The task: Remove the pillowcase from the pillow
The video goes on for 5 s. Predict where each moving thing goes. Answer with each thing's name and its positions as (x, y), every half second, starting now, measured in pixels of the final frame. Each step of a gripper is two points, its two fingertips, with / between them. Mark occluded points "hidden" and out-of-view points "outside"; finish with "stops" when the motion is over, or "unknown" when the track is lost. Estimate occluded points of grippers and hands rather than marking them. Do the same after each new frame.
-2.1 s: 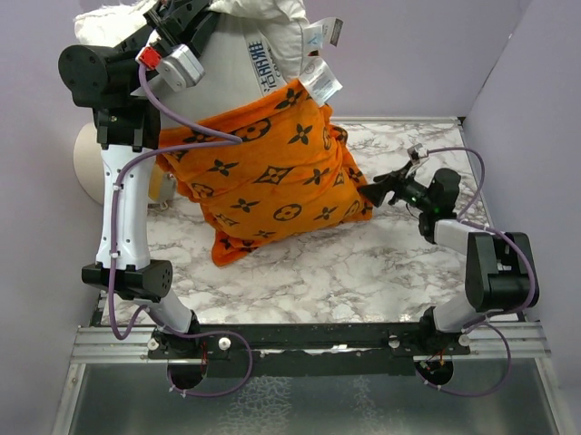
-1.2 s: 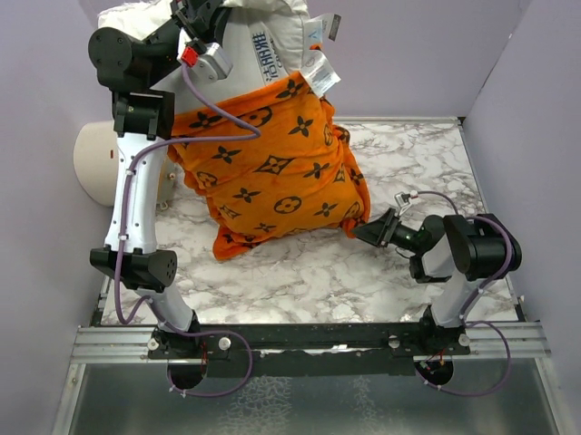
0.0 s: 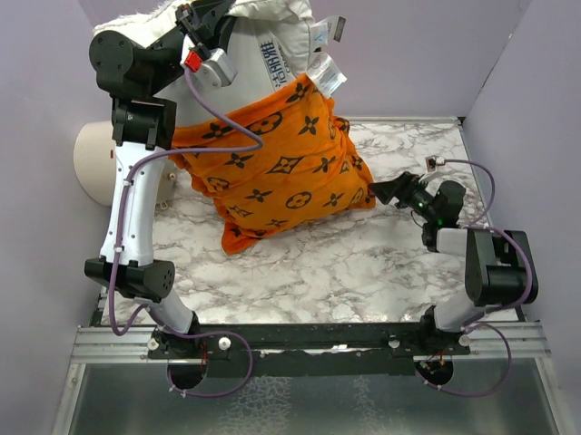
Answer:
white pillow: (249, 111) (251, 108) (253, 106) (251, 101) (237, 87) (222, 90) (212, 96) (169, 98) (207, 99) (268, 100) (283, 104)
orange patterned pillowcase: (274, 166) (275, 163) (276, 160) (276, 152) (275, 131) (271, 136) (258, 139) (207, 141) (238, 140) (290, 139) (308, 139)
robot's right gripper: (370, 185)/(385, 186) (363, 200)/(366, 206) (351, 214)/(352, 217) (354, 219)/(354, 219) (385, 196)/(386, 196) (411, 199)/(412, 200) (420, 204)/(423, 211) (393, 182)/(410, 194) (318, 215)/(343, 215) (309, 219)/(334, 217) (286, 234)/(311, 229)

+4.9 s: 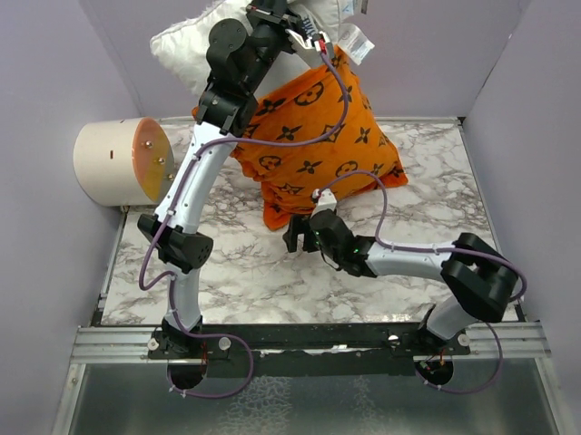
white pillow: (288, 104) (250, 106) (251, 110) (253, 114) (266, 121) (245, 122) (220, 120) (218, 118) (218, 118) (218, 117) (226, 116)
orange patterned pillowcase: (311, 140) (289, 130) (288, 131) (288, 130) (303, 134) (286, 136) (261, 134) (260, 132) (260, 130) (260, 130) (270, 129)
robot's left gripper: outside outside outside (218, 3)/(219, 5) (207, 9)/(208, 11) (182, 22)/(183, 24) (141, 9)/(142, 11) outside/(161, 2) (159, 0)/(161, 2) (159, 0)/(161, 2) (163, 5)/(164, 8)
robot's right gripper: (285, 235)/(311, 230) (265, 222)/(292, 217) (280, 214)/(306, 209) (298, 202)/(301, 202) (357, 217)/(358, 217) (400, 219)/(401, 220) (402, 209)/(411, 220) (301, 196)/(329, 186) (292, 201)/(318, 189) (293, 197)/(313, 191) (315, 194)/(317, 193)

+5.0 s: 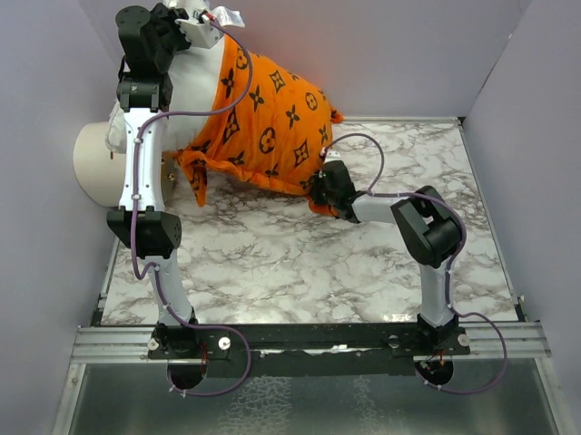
white pillow: (223, 116) (271, 116) (290, 130) (335, 179) (332, 180) (326, 177) (319, 171) (319, 171) (315, 163) (316, 152) (315, 145)
orange patterned pillowcase: (267, 129) (310, 128) (329, 136) (373, 181) (370, 180) (361, 178) (350, 177) (350, 177) (343, 170) (343, 162) (337, 155)
robot's left gripper: (162, 5)/(164, 7) (190, 22)/(191, 24) (186, 28)/(187, 30) outside (206, 131)/(227, 156) (220, 229)/(235, 247) (211, 215)/(229, 237) (225, 214)/(240, 236) (210, 186)/(211, 187) (206, 154)/(207, 155) (205, 136)/(206, 137)
robot's right gripper: (313, 193)/(315, 192) (370, 196)/(372, 197) (409, 196)/(410, 198) (440, 225)/(440, 227) (438, 224)/(439, 226) (413, 222)/(414, 224) (409, 226)/(410, 228) (409, 227)/(410, 229) (410, 228)/(411, 230) (413, 226)/(414, 228) (414, 229)/(420, 240)

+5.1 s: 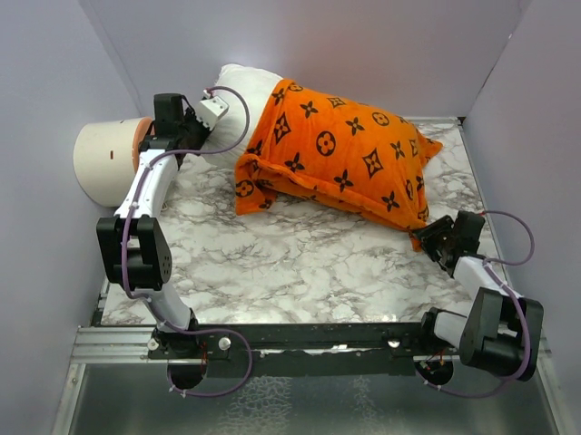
white pillow: (314, 144) (306, 141) (300, 139) (295, 138) (285, 133) (275, 129) (267, 126) (263, 135) (261, 141) stops
orange patterned pillowcase: (336, 154) (326, 152) (319, 150) (315, 149) (309, 146) (304, 142) (299, 140) (292, 146) (289, 150) (288, 151) (286, 155)
robot's left gripper: (202, 136)/(203, 137) (193, 131)/(194, 132) (188, 123)/(189, 124) (183, 113)/(184, 114) (175, 93)/(176, 94) (158, 87)/(159, 88) (143, 89)/(144, 90) (142, 96)/(164, 110) (156, 78)/(185, 98) (196, 102)/(213, 116) (201, 120)/(213, 133)
robot's right gripper: (415, 232)/(422, 243) (392, 222)/(412, 233) (380, 216)/(402, 220) (388, 227)/(390, 228) (428, 223)/(428, 225) (426, 223)/(426, 224) (433, 209)/(433, 211) (419, 193)/(432, 214) (388, 162)/(407, 178) (378, 130)/(399, 145) (367, 143)/(383, 155)

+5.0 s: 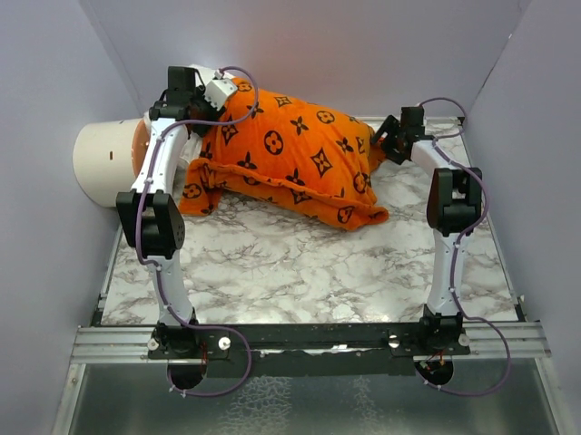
white pillow: (261, 145) (272, 153) (289, 158) (287, 154) (283, 155) (272, 171) (272, 176) (277, 177) stops
orange patterned pillowcase: (285, 154) (300, 164) (319, 166) (319, 163) (317, 165) (298, 188) (296, 196) (300, 196) stops
robot's left gripper: (202, 120)/(211, 129) (215, 136)/(226, 150) (226, 116)/(247, 143) (170, 82)/(203, 90) (197, 113)/(219, 107) (220, 106)/(222, 105) (225, 105)/(226, 105) (223, 106)/(224, 107) (223, 107)/(224, 107) (221, 107)/(222, 107) (217, 105)/(218, 106)
robot's right gripper: (368, 143)/(385, 156) (385, 171)/(386, 172) (454, 173)/(455, 176) (425, 137)/(434, 156) (374, 139)/(385, 151) (344, 188)/(356, 194) (396, 185)/(414, 200) (401, 183)/(416, 204) (387, 181)/(404, 200) (398, 183)/(398, 185) (419, 193)/(426, 212)

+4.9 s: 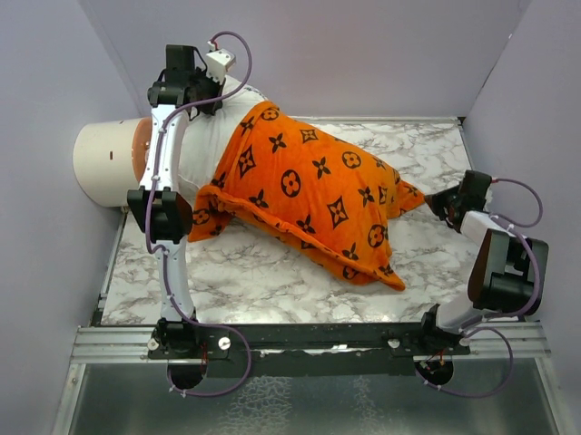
white pillow: (277, 176) (277, 176) (277, 175) (277, 175) (275, 175) (248, 158) (245, 139) (274, 124) (236, 103) (244, 116) (240, 142)
orange patterned pillowcase: (300, 195) (301, 195) (300, 194) (300, 194) (300, 193) (272, 174) (276, 155) (302, 157) (248, 155) (268, 174) (259, 205)
robot's left gripper: (218, 104)/(219, 105) (216, 106)/(217, 107) (215, 106)/(216, 107) (215, 106)/(216, 107) (211, 98)/(212, 99) (178, 68)/(179, 69) (176, 71)/(177, 72) (239, 45)/(241, 47) outside (250, 40)/(251, 42) (249, 71)/(250, 74)
robot's right gripper: (425, 196)/(425, 198) (411, 185)/(422, 209) (390, 173)/(395, 196) (394, 188)/(394, 191) (423, 191)/(423, 192) (462, 205)/(462, 206) (425, 182)/(429, 200) (375, 170)/(381, 175) (274, 209)/(286, 199) (328, 211)/(347, 194) (333, 240)/(337, 216)

